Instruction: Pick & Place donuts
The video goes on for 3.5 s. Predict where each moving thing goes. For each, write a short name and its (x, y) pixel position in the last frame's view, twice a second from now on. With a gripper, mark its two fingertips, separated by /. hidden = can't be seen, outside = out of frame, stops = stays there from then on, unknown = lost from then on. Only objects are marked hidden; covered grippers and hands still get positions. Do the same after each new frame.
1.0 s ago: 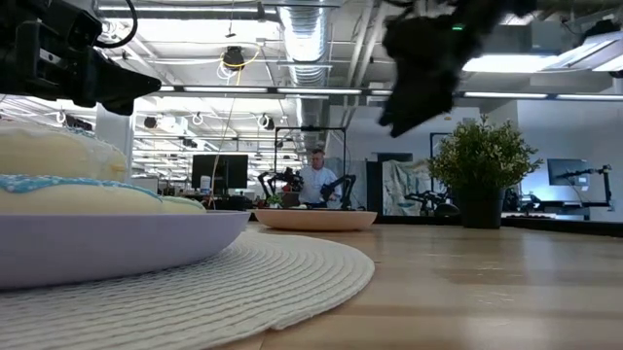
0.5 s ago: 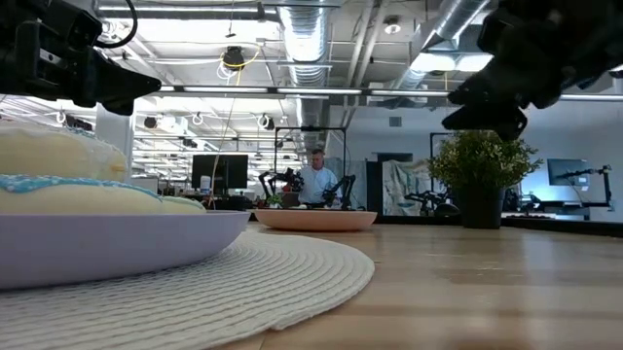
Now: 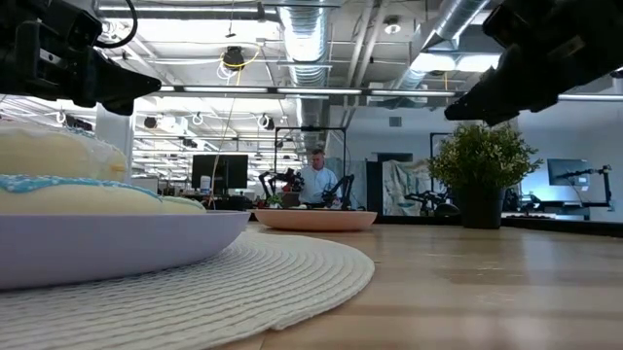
robot's right gripper: (446, 116)/(445, 117) (468, 120)/(468, 120) (486, 105)/(486, 105) (493, 96)/(493, 96) (508, 113)/(508, 113) (511, 122)/(511, 122) stops

